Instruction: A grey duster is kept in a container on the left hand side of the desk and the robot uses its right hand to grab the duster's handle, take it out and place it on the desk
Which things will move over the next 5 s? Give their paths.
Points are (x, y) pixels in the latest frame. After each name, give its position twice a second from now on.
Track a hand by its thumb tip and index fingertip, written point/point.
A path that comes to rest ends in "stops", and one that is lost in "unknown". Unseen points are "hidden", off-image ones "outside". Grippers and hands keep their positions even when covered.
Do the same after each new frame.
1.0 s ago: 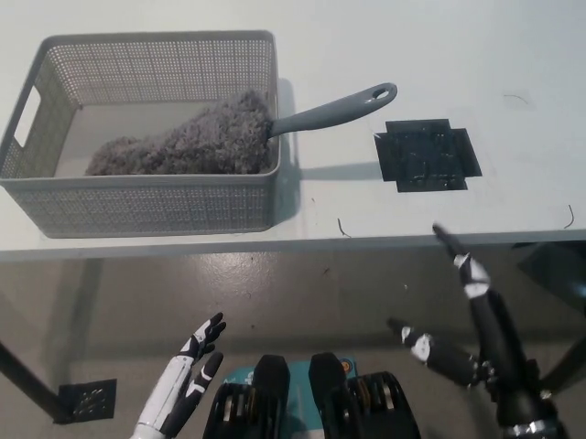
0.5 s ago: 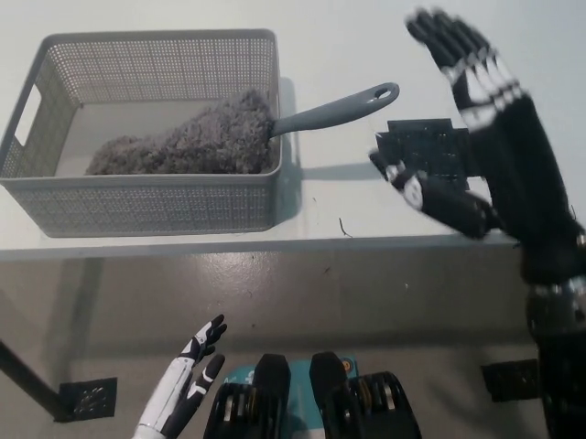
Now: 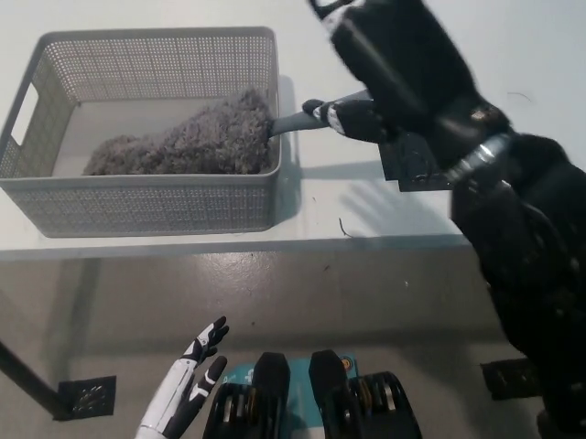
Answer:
grey fluffy duster: (227, 135) (227, 135) (220, 127) (205, 96) (231, 76) (259, 45) (298, 0) hidden (434, 7) (451, 55) (418, 152)
left robot hand: (224, 358)/(224, 317) (224, 365)/(225, 317) (229, 369)/(231, 318) (232, 372)/(234, 322) (232, 373)/(234, 323) (235, 375)/(237, 325) (245, 382)/(247, 331) (247, 389)/(248, 337) (235, 396)/(237, 344) (229, 391)/(231, 339) (232, 382)/(233, 329)
right robot hand: (305, 106)/(298, 0) (313, 149)/(266, 48) (332, 178)/(302, 93) (349, 189)/(334, 139) (347, 186)/(349, 157) (344, 166)/(343, 147) (374, 83)/(385, 60) (453, 17)/(471, 8) (507, 99)/(516, 50) (560, 160)/(550, 105) (568, 174)/(544, 134)

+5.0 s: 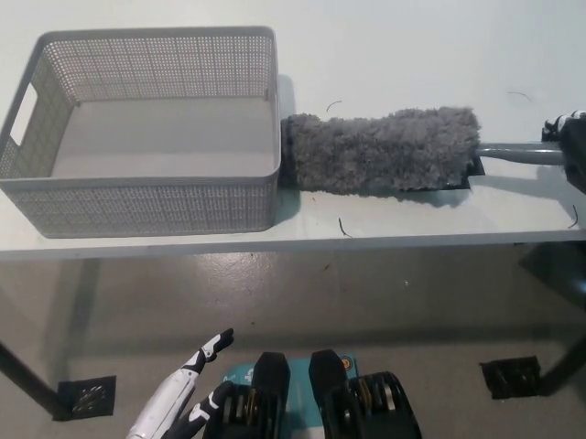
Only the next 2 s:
right robot hand: (568, 174)/(544, 134) (542, 187)/(518, 119) (548, 184)/(537, 104) (549, 186)/(557, 93) (452, 307)/(470, 201)

